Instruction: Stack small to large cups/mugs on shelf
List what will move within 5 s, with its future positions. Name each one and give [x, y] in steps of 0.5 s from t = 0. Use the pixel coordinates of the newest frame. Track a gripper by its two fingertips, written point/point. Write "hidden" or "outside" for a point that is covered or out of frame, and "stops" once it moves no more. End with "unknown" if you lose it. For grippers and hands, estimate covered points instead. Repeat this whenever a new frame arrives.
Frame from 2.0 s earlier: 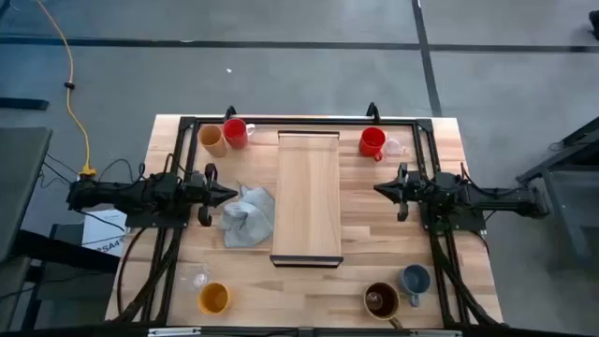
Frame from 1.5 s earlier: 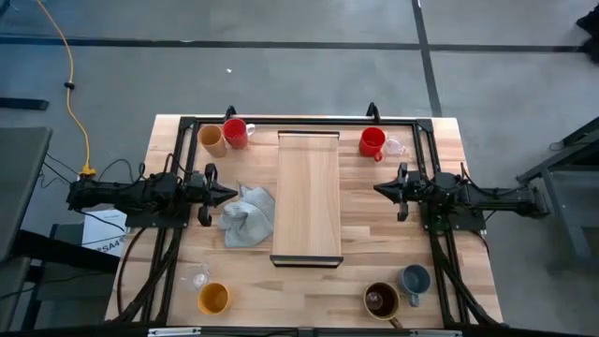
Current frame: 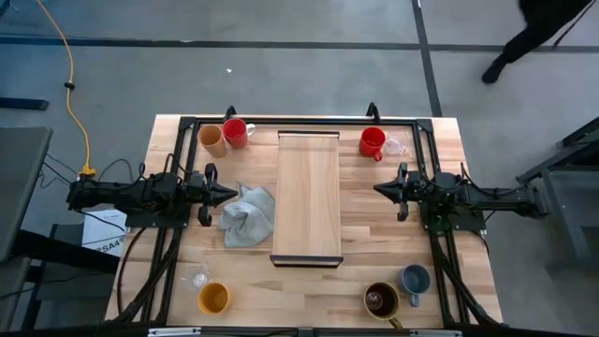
robot's left gripper: [238, 195]/[238, 195] [238, 195]/[238, 195] [238, 195]/[238, 195] [238, 195]/[238, 195] [237, 193]/[237, 193] [237, 152]/[237, 152] [231, 137]/[231, 137] [223, 132]/[223, 132] [221, 137]/[222, 137] [210, 146]/[220, 155] [205, 135]/[220, 142]
robot's right gripper: [373, 188]/[373, 188] [373, 188]/[373, 188] [373, 188]/[373, 188] [373, 188]/[373, 188] [373, 188]/[373, 188] [373, 188]/[373, 188] [373, 186]/[373, 186] [419, 151]/[419, 151] [373, 139]/[373, 139] [356, 130]/[359, 125] [351, 137]/[355, 131]

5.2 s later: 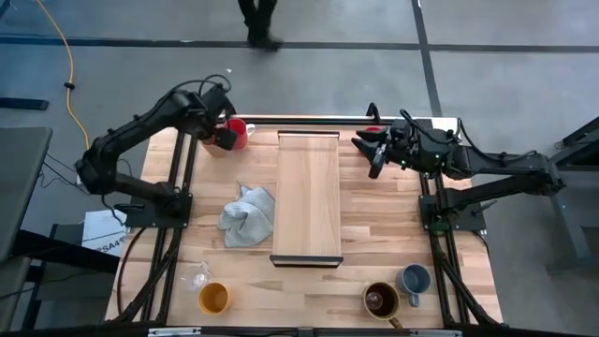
tan cup: [212, 141] [212, 141] [212, 141] [212, 141] [213, 142] [212, 144] [202, 153] [219, 140] [277, 130] [286, 144] [290, 146]
robot's left gripper: [207, 135]/[221, 142] [212, 137]/[226, 144] [213, 137]/[226, 143] [218, 138]/[224, 141] [216, 141]/[226, 146] [218, 148]/[223, 150] [210, 158]/[211, 158] [224, 139]/[224, 139] [278, 140]/[278, 140] [282, 149]/[282, 149] [286, 152]/[286, 152]

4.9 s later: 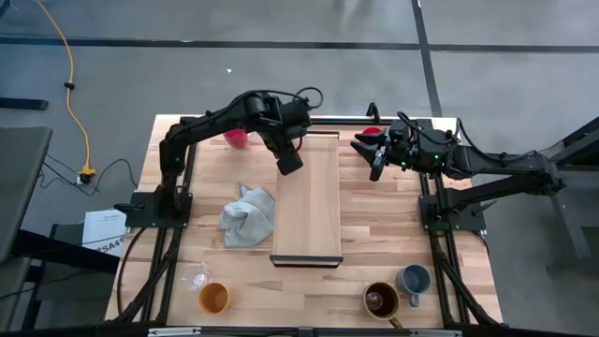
robot's left gripper: [286, 152]/[286, 152] [285, 151]/[287, 153] [284, 144]/[289, 154] [286, 138]/[291, 150] [296, 155]/[297, 157] [297, 180]/[297, 180] [298, 177]/[298, 177] [301, 171]/[301, 171] [299, 163]/[299, 163] [298, 158]/[298, 158] [297, 156]/[297, 156]

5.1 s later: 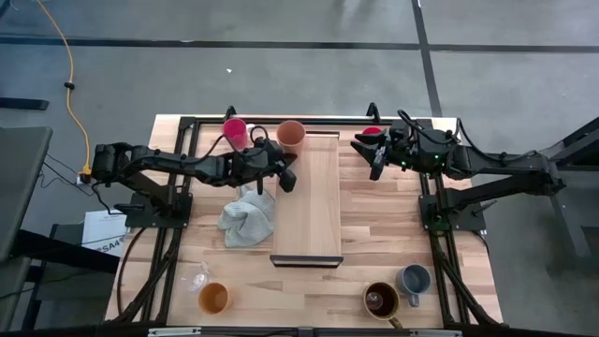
yellow mug: [214, 299] [214, 299] [214, 299] [214, 299] [214, 299] [214, 299] [214, 299] hidden hidden [231, 264] [258, 210]
robot's left gripper: [297, 155]/[297, 155] [300, 163]/[300, 163] [275, 173]/[275, 173] [241, 147]/[240, 153] [247, 168]/[245, 179] [229, 253]/[224, 267] [222, 277]/[217, 292] [223, 281]/[220, 294] [222, 286]/[222, 287] [231, 243]/[231, 243] [261, 165]/[261, 165]

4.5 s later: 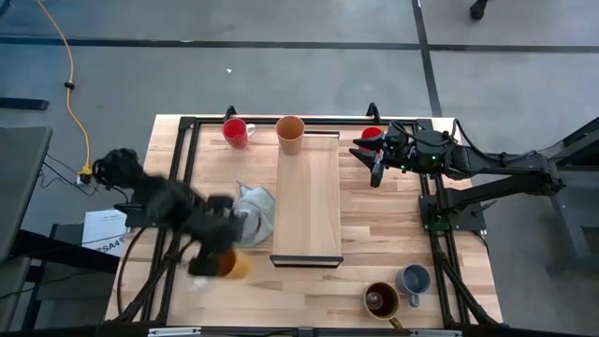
yellow mug: [231, 264] [258, 210] [282, 167] [291, 166] [305, 168] [312, 163] [317, 163] [320, 165] [322, 168] stops
robot's left gripper: [231, 243]/[231, 243] [261, 165]/[261, 165] [272, 156]/[272, 156] [284, 156]/[284, 156] [295, 160]/[295, 160] [300, 152]/[300, 152] [306, 153]/[306, 153] [313, 158]/[313, 158] [315, 157]/[316, 157] [315, 153]/[320, 160] [311, 144]/[318, 155]
robot's right gripper: [349, 149]/[353, 142] [349, 149]/[353, 142] [350, 147]/[353, 141] [350, 148]/[353, 142] [343, 166]/[345, 160] [320, 157]/[330, 150] [320, 157]/[331, 151] [326, 157]/[333, 154] [332, 157]/[333, 157] stops

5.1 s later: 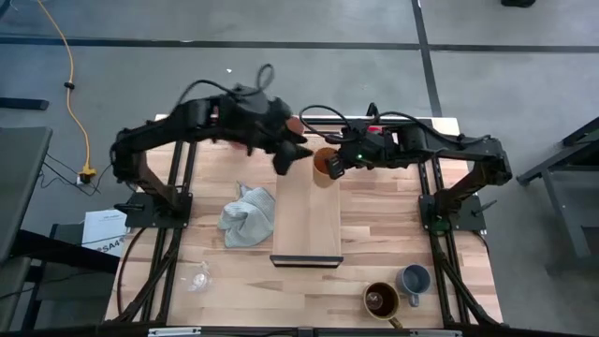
yellow mug: [326, 167] [325, 150] [325, 137] stops
robot's left gripper: [305, 139]/[311, 151] [268, 121]/[270, 133] [268, 119]/[271, 131] [268, 119]/[271, 131] [268, 118]/[271, 131] [268, 118]/[271, 131] [264, 110]/[270, 124] [283, 161]/[284, 175] [246, 130]/[257, 136] [236, 126]/[246, 129] [237, 130]/[245, 137]
robot's right gripper: [337, 153]/[337, 153] [340, 128]/[340, 128] [335, 123]/[335, 123] [333, 127]/[333, 127] [332, 126]/[336, 125] [333, 123]/[341, 120] [372, 141]/[382, 134] [372, 166]/[380, 158] [367, 168]/[374, 160] stops

